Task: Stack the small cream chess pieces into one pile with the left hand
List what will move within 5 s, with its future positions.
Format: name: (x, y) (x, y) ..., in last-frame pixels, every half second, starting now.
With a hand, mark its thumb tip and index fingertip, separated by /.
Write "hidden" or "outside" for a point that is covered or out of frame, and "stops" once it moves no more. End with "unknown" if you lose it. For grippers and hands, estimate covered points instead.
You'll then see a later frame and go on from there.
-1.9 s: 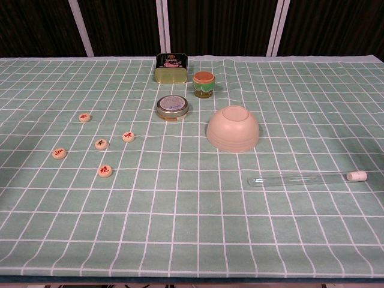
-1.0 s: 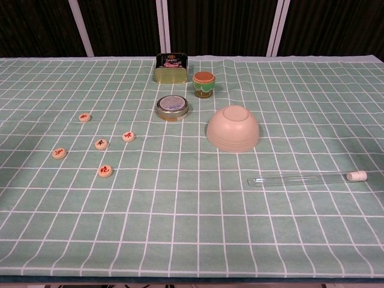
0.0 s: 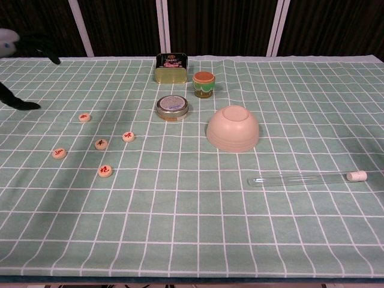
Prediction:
cream chess piece: (128, 137) (128, 137) (128, 137) (128, 137) (130, 138) (120, 127) (94, 128) (94, 134) (101, 140) stops
left robot hand: (39, 107)/(59, 63) (103, 134)/(117, 107) (122, 142)/(130, 124) (124, 143)/(130, 130) (126, 144)/(132, 132) (116, 134)/(122, 121) (90, 134)/(98, 122) (90, 141)/(98, 128) (97, 146)/(104, 133) stops

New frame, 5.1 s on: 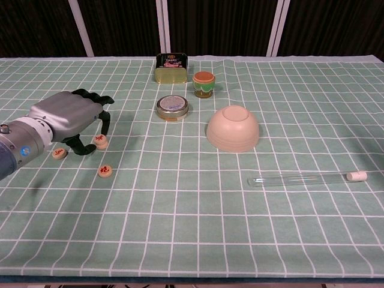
cream chess piece: (105, 171) (105, 171) (105, 171) (105, 171) (105, 171) (106, 170) (105, 166) (99, 153) (90, 132) (91, 129) (96, 135)
left robot hand: (95, 146)/(103, 134) (94, 146)/(103, 133) (105, 150)/(117, 130) (102, 170)/(116, 149) (101, 176)/(113, 159) (101, 176)/(112, 163) (100, 173)/(110, 160) (96, 160)/(104, 147) (87, 139)/(94, 126) (88, 135)/(95, 122) (93, 141)/(100, 128)

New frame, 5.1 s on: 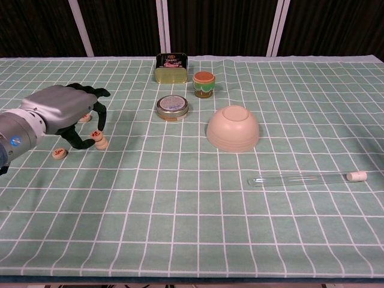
cream chess piece: (59, 154) (59, 154) (59, 154) (59, 154) (59, 154) (58, 154) (64, 133) (84, 125) (94, 131) (97, 133) (97, 133)
left robot hand: (94, 142)/(100, 129) (95, 142)/(104, 128) (59, 133)/(68, 117) (48, 157)/(58, 140) (54, 160)/(64, 144) (56, 161)/(62, 148) (62, 141)/(69, 127) (82, 132)/(89, 119) (91, 138)/(98, 125) (94, 140)/(102, 127) (81, 127)/(90, 111)

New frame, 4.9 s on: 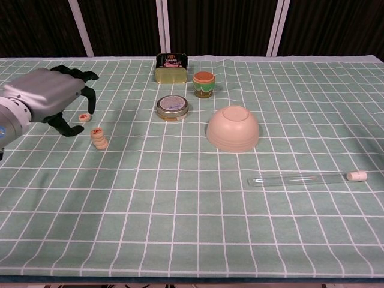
cream chess piece: (85, 118) (85, 118) (85, 118) (85, 118) (84, 118) (83, 118) (81, 118) (78, 117) (85, 105) (81, 109) (87, 120)
left robot hand: (82, 128)/(91, 112) (72, 118)/(80, 102) (72, 118)/(79, 100) (77, 120)/(83, 105) (80, 123)/(86, 110) (84, 124)/(89, 114) (82, 125)/(86, 115) (79, 124)/(83, 113) (85, 112)/(91, 101) (81, 115)/(87, 105) (87, 127)/(94, 116)

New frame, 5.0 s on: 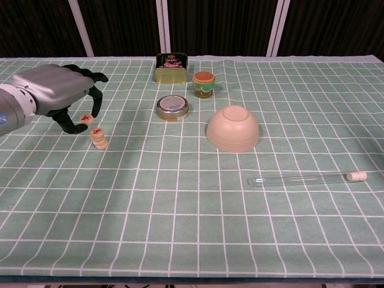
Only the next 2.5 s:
cream chess piece: (86, 119) (92, 125) (94, 126) stops
left robot hand: (86, 127)/(94, 116) (92, 132)/(100, 122) (94, 133)/(102, 122) (94, 133)/(103, 122) (94, 130)/(107, 115) (28, 64)/(46, 12)

